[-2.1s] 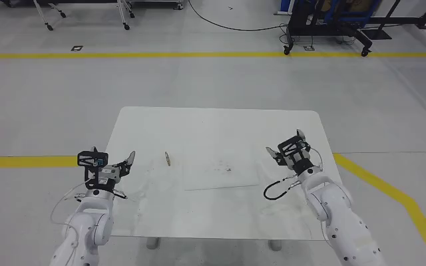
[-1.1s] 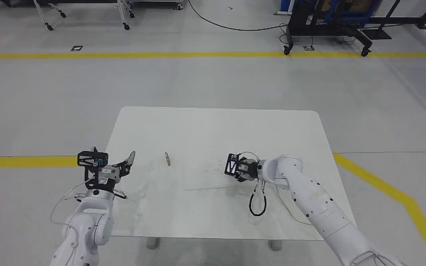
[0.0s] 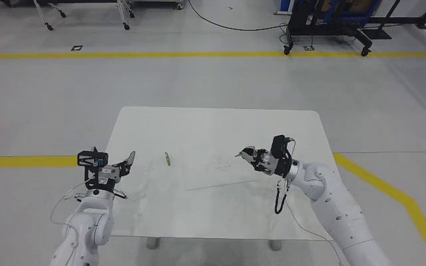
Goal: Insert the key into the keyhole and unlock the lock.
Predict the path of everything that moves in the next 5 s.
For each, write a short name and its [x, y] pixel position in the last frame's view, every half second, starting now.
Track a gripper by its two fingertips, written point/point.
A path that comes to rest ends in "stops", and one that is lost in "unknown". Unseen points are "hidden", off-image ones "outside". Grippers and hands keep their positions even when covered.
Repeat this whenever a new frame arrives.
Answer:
small silver key: [239, 155] [245, 150] [239, 151] [236, 148] [235, 148] [234, 149] [236, 146] [237, 142] [232, 145] [227, 150] [226, 152]
robot's left gripper: [95, 149]/[138, 153] [95, 149]/[138, 153] [95, 149]/[138, 153] [96, 149]/[139, 153] [139, 149]/[174, 163] [172, 158]/[198, 171] [181, 156]/[200, 166] [205, 160]/[201, 165] [220, 159]/[222, 164] [222, 158]/[224, 160] [222, 156]/[225, 157]
robot's right gripper: [240, 152]/[241, 152] [247, 147]/[247, 147] [239, 145]/[239, 145] [238, 144]/[239, 144] [238, 144]/[239, 144] [237, 145]/[237, 145] [239, 143]/[239, 142] [243, 136]/[243, 136] [236, 141]/[236, 141] [230, 145]/[230, 145] [228, 149]/[228, 149]

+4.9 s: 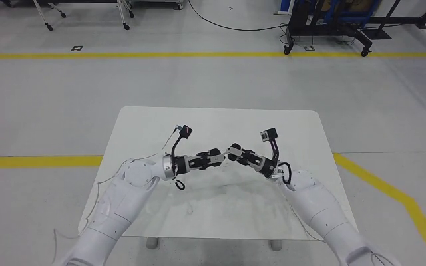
small silver key: [226, 152] [226, 153] [226, 152] [220, 151] [221, 160] [223, 164] [224, 163] [226, 158] [229, 154] stops
robot's left gripper: [222, 156]/[224, 157] [223, 156]/[225, 156] [224, 154]/[224, 154] [215, 149]/[215, 149] [219, 161]/[219, 161] [222, 165]/[222, 165] [222, 164]/[222, 164] [201, 154]/[208, 155] [147, 161]/[177, 168] [156, 154]/[187, 161] [161, 155]/[183, 159]
robot's right gripper: [228, 149]/[228, 149] [227, 149]/[227, 149] [228, 149]/[228, 149] [236, 147]/[230, 150] [227, 158]/[225, 160] [226, 161]/[225, 161] [225, 162]/[225, 162] [230, 155]/[230, 155] stops

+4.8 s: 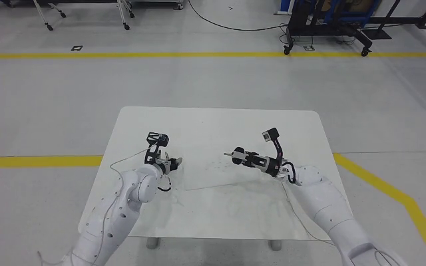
small silver key: [229, 154] [229, 154] [229, 154] [229, 154] [229, 154] [229, 154] [229, 154] [228, 154] [231, 150] [229, 154] [237, 147]
brass padlock: [168, 159] [172, 156] [176, 154] [176, 155] [176, 156] [176, 157] [179, 154] [187, 165] [196, 165] [201, 155] [211, 141]
robot's left gripper: [159, 155]/[184, 160] [172, 157]/[175, 158] [174, 155]/[174, 155] [169, 157]/[181, 160] [165, 153]/[187, 158] [177, 154]/[177, 154] [176, 146]/[177, 146] [184, 155]/[184, 155] [199, 163]/[199, 162] [205, 153]/[205, 153] [213, 138]/[213, 138]

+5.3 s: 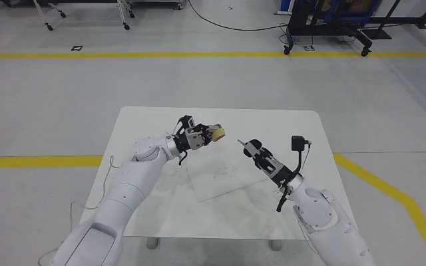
small silver key: [242, 142] [242, 142] [240, 141] [237, 139] stops
brass padlock: [218, 132] [221, 128] [225, 127] [229, 131] [230, 132] stops
robot's left gripper: [222, 127]/[222, 127] [223, 125]/[223, 125] [227, 121]/[227, 121] [230, 124]/[230, 124] [231, 126]/[231, 126] [233, 128]/[233, 128] [235, 131]/[235, 131] [232, 127]/[232, 127] [230, 126]/[230, 126] [231, 127]/[231, 126] [236, 131]/[236, 130]
robot's right gripper: [246, 143]/[246, 143] [247, 143]/[247, 143] [243, 143]/[243, 143] [240, 141]/[240, 141] [240, 141]/[240, 141] [240, 140]/[240, 140] [240, 140]/[241, 140] [241, 133]/[247, 146] [240, 134]/[237, 152] [236, 136]/[235, 142] [235, 137]/[235, 138]

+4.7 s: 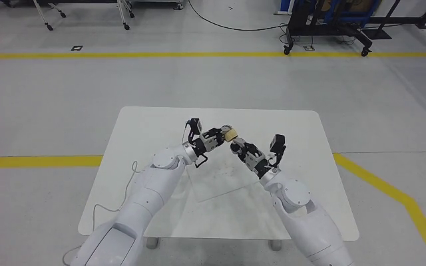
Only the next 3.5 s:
small silver key: [235, 139] [238, 139] [239, 140] [240, 140] [228, 142] [226, 161] [234, 179] [234, 179]
brass padlock: [230, 134] [232, 135] [234, 135] [234, 134] [225, 133] [228, 152] [230, 172] [232, 171]
robot's left gripper: [232, 127]/[232, 127] [236, 131]/[236, 131] [237, 131]/[237, 131] [233, 127]/[233, 127] [228, 123]/[228, 123] [233, 143]/[233, 143] [230, 166]/[231, 165] [221, 164]/[239, 150]
robot's right gripper: [235, 137]/[234, 140] [238, 137]/[238, 137] [240, 138]/[240, 138] [240, 138]/[240, 139] [244, 133]/[233, 148] [288, 123]/[268, 142] stops

